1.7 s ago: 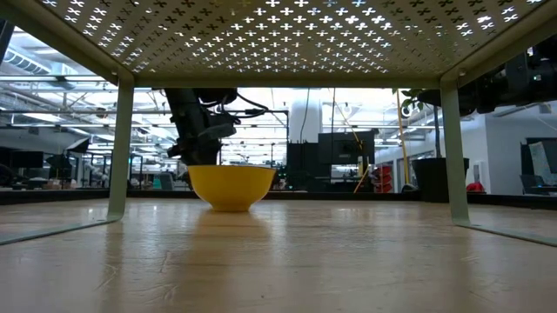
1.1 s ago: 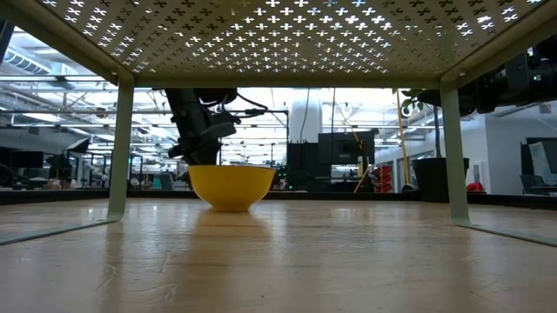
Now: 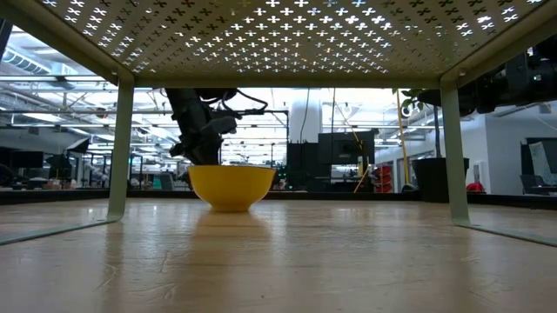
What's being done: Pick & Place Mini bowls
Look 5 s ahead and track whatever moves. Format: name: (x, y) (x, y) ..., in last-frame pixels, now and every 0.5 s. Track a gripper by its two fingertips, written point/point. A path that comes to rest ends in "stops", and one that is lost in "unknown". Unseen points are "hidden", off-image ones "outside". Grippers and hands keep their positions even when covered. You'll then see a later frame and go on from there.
robot's left gripper: (216, 180)/(216, 180) (216, 180)/(216, 180) (220, 148)/(220, 148) (220, 88)/(220, 88) (224, 1)/(224, 1) outside outside outside outside (237, 3)/(237, 3) (244, 18)/outside

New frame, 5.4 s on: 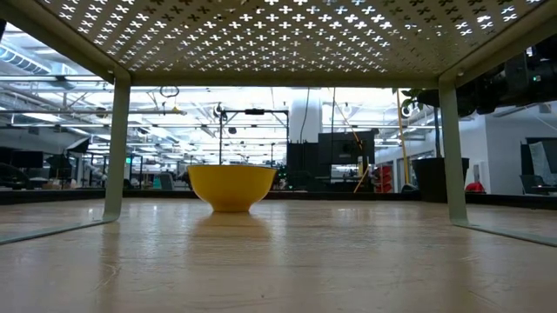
yellow mini bowl: (231, 186) (231, 186) (231, 186) (231, 186) (231, 186) (231, 186) (218, 181) stops
robot's left gripper: (246, 17)/outside (245, 27)/(243, 13) (234, 59)/(236, 55) (233, 107)/(234, 103) (224, 150)/(226, 146) (218, 172)/(220, 167) (204, 189)/(209, 187) (201, 185)/(206, 185) (212, 155)/(215, 151) (207, 161)/(210, 154) (208, 170)/(210, 165)

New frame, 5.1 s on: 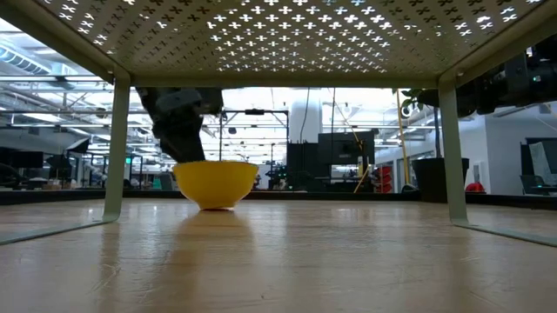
yellow mini bowl: (215, 183) (212, 182) (215, 186) (215, 186) (215, 186) (215, 186) (214, 186) (213, 186) (213, 187) (216, 156) (220, 104)
robot's left gripper: (206, 174)/(208, 170) (206, 178)/(209, 175) (213, 173)/(215, 169) (206, 169)/(209, 168) (200, 171)/(203, 171) (193, 177)/(198, 176) (202, 177)/(207, 175) (203, 189)/(208, 188) (207, 186)/(209, 186) (210, 184)/(210, 184) (218, 160)/(218, 160)

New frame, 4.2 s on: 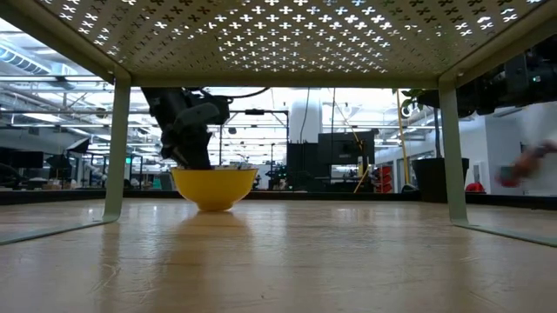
yellow mini bowl: (214, 188) (218, 136) (221, 83) (225, 31) hidden hidden hidden hidden hidden hidden hidden
robot's left gripper: (211, 183)/(211, 183) (210, 184)/(210, 183) (215, 136)/(215, 136) (224, 53)/(224, 53) outside outside outside outside outside outside outside

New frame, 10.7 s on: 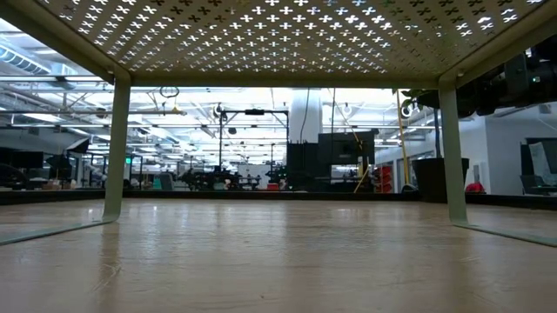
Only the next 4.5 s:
robot's left gripper: outside outside outside (125, 15)/(113, 2) (130, 22)/(119, 10) (140, 46)/(132, 36) (143, 59)/(135, 49) (144, 72)/(136, 64) (144, 76)/(136, 70) (144, 76)/(136, 70)

